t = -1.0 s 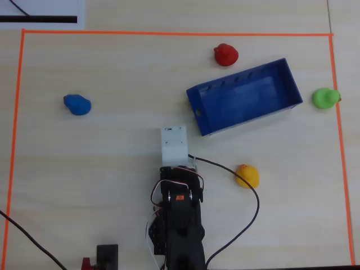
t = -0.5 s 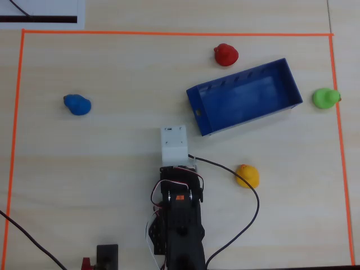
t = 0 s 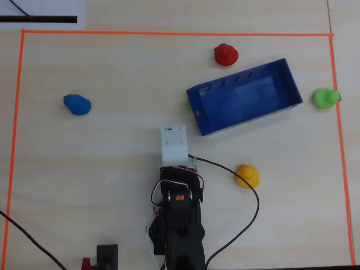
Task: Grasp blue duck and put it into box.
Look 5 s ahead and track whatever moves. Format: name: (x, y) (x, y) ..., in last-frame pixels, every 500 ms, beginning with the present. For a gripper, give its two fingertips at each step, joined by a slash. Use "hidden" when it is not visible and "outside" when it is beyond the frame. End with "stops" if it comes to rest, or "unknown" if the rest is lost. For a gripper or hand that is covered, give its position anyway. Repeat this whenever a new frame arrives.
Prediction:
blue rubber duck: (78, 105) (78, 105) (78, 105) (78, 105) hidden hidden hidden (75, 101) (74, 98) hidden hidden
gripper: (177, 169)/(175, 169) (177, 169)/(175, 169) (177, 169)/(175, 169) (176, 169)/(175, 169) (107, 105)/(88, 110) (87, 115)/(65, 121) (91, 106)/(69, 113) (92, 100)/(71, 107) (87, 96)/(68, 103) (114, 34)/(109, 34) (283, 71)/(279, 69)

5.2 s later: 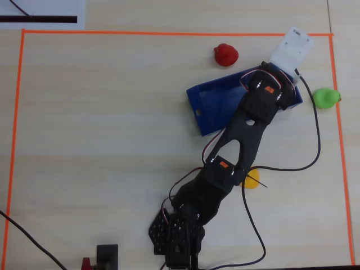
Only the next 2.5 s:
gripper: (275, 78)/(272, 76) (265, 96)/(261, 93) (270, 86)/(256, 77) (165, 114)/(165, 114) (173, 163)/(173, 163) (175, 169)/(171, 169)

